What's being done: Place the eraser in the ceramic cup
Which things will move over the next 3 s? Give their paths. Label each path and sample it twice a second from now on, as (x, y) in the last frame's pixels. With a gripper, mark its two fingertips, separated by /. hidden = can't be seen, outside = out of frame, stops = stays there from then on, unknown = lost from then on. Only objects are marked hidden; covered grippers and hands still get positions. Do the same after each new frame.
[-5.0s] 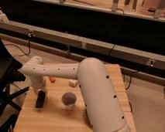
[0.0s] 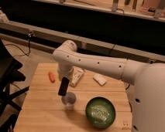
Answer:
black eraser: (64, 86) (64, 87) (65, 88) (67, 89) (69, 91) (69, 92) (69, 93)
robot's right gripper: (68, 82)/(66, 81) (69, 82)/(66, 82) (70, 83)/(67, 83) (71, 84)/(67, 84) (74, 86)/(68, 85) (80, 88)/(62, 86) (80, 89)/(61, 86)

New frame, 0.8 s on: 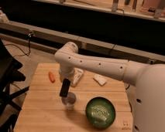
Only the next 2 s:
black eraser: (65, 88) (66, 89) (68, 90) (69, 92) (69, 93)
robot's right gripper: (69, 83)/(67, 82) (71, 83)/(66, 83) (72, 85)/(70, 85) (78, 87)/(65, 86) (80, 88)/(61, 86)

